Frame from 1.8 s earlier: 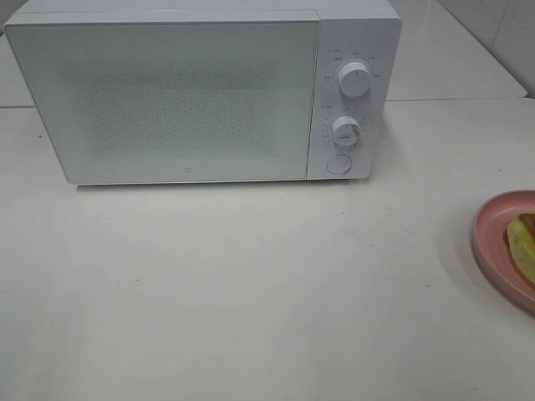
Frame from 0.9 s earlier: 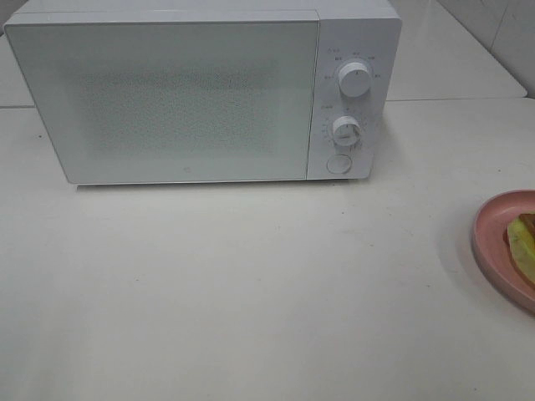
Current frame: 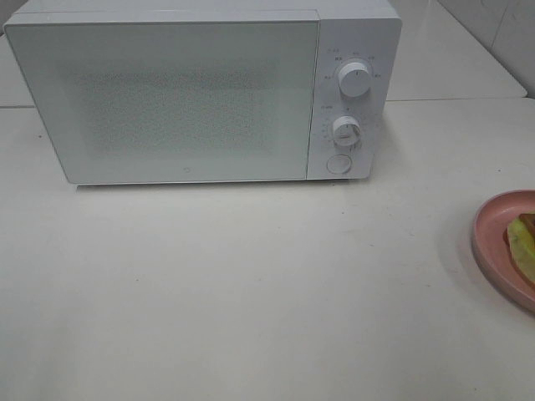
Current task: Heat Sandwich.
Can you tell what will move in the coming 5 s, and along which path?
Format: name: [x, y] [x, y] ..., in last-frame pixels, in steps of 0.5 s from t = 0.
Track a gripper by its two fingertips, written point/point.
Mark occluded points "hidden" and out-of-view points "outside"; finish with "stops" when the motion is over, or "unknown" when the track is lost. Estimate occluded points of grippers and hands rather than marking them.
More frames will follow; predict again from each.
black robot gripper: outside outside outside outside [441, 114]/[447, 111] [396, 148]/[402, 146] [361, 178]/[367, 177] [356, 181]/[363, 180] [373, 164]/[377, 160] [382, 179]/[384, 174] [383, 187]/[385, 182]

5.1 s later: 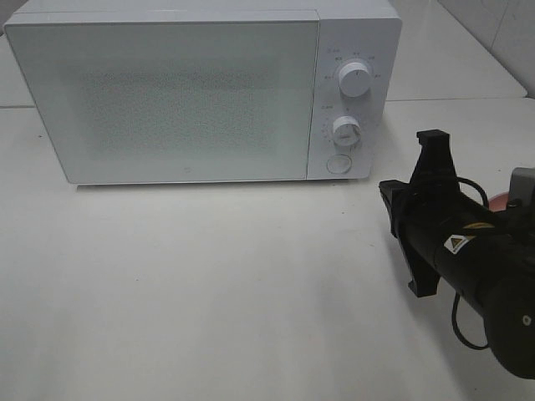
white microwave door: [173, 102] [173, 102] [173, 102] [173, 102] [173, 102] [173, 102] [173, 103] [150, 133] [103, 173] [78, 183] [75, 184]
black robot gripper: [383, 188]/[385, 183] [356, 198]/[357, 193] [350, 180]/[351, 175] [345, 167]/[346, 162] [338, 167]/[340, 163] [337, 167]/[339, 163] [335, 166]/[337, 162] [334, 165]/[336, 161] [334, 165]/[336, 161] [334, 165]/[336, 160] [334, 161]/[336, 156]

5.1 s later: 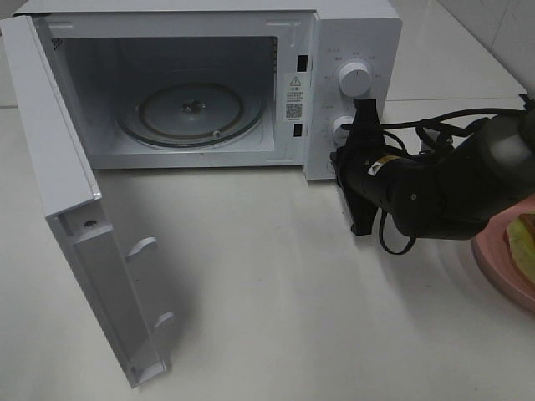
black robot gripper: [334, 160]/[336, 155] [332, 185]/[334, 181] [347, 217]/[351, 213] [387, 266]/[403, 261] [423, 281]/[463, 271] [440, 255]/[513, 235] [459, 256]/[530, 232] [460, 265]/[530, 243] [451, 274]/[525, 257] [452, 287]/[514, 269] [477, 281]/[502, 269]

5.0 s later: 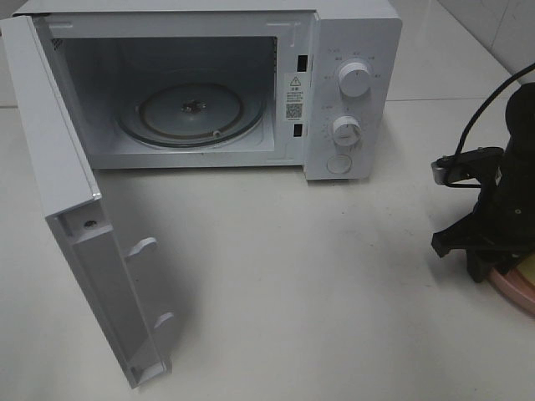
pink plate with sandwich: [532, 251] [532, 251] [533, 249] [533, 247] [533, 244] [533, 242] [527, 246] [510, 252] [478, 253] [441, 238] [386, 227]
black robot gripper: [477, 281]/[502, 269] [481, 278]/[498, 268] [488, 278]/[500, 268] [494, 281]/[505, 270] [497, 286]/[507, 274] [497, 292]/[507, 281] [496, 301]/[505, 288] [489, 319]/[495, 304] [473, 320]/[478, 304] [456, 301]/[460, 284] [420, 282]/[425, 265]

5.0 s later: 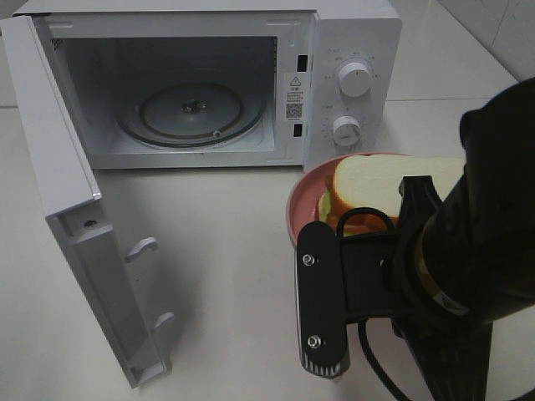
pink plate with sandwich: [386, 227] [345, 217] [331, 188] [305, 189] [284, 194] [279, 187] [250, 169] [223, 152] [206, 141] [197, 128] [194, 116]
black robot gripper: [420, 282]/[425, 265] [387, 267]/[391, 251] [378, 236]/[383, 220] [364, 233]/[370, 217] [353, 233]/[359, 217] [347, 219]/[353, 204] [312, 198]/[318, 184] [278, 179]/[283, 166] [253, 166]/[259, 154] [236, 153]/[241, 141] [221, 140]/[226, 129]

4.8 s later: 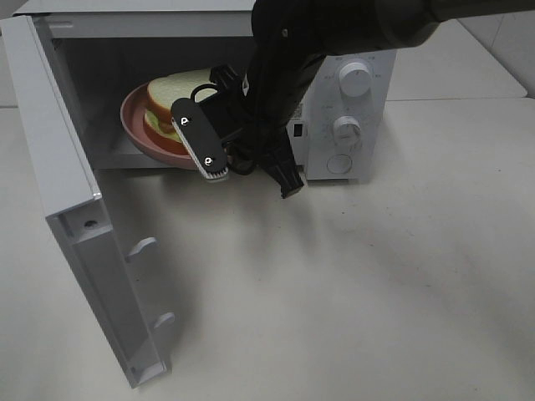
pink plate with sandwich: [192, 120] [196, 109] [195, 107] [195, 110] [195, 113] stops
black robot gripper: [224, 145]/[229, 133] [217, 134]/[221, 123] [213, 134]/[217, 123] [212, 138]/[215, 120] [211, 142]/[214, 117] [221, 152]/[226, 113] [237, 166]/[245, 109] [254, 180]/[265, 106] [297, 196]/[313, 121] [358, 213]/[380, 148] [418, 230]/[447, 175]

